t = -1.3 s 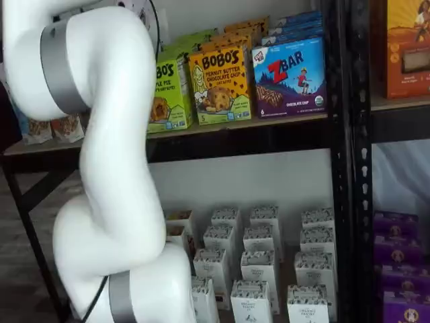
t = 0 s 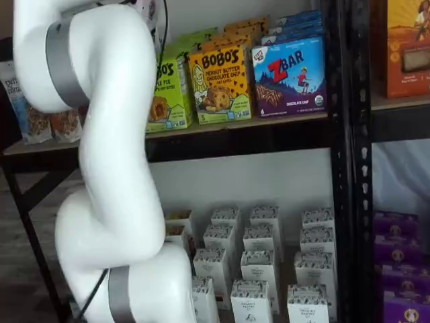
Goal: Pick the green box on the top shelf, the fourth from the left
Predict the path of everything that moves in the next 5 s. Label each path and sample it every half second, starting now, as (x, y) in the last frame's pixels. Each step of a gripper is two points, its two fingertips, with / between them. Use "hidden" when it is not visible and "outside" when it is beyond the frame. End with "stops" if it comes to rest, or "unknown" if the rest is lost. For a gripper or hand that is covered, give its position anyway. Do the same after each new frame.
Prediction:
robot gripper: (138, 75)/(153, 71) (150, 77)/(163, 73) (156, 81)/(169, 77) (160, 86)/(173, 82) (161, 88)/(174, 84) (161, 89)/(174, 84) (162, 88)/(171, 84) (162, 88)/(170, 84) stops

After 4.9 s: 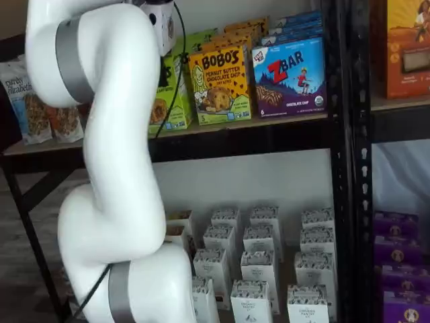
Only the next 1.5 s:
green Bobo's apple pie box: (163, 94) (160, 94) (154, 94) (152, 97)
robot gripper: (163, 87)/(168, 84) (160, 86)/(165, 83) (153, 86)/(159, 83) (151, 88)/(157, 84)

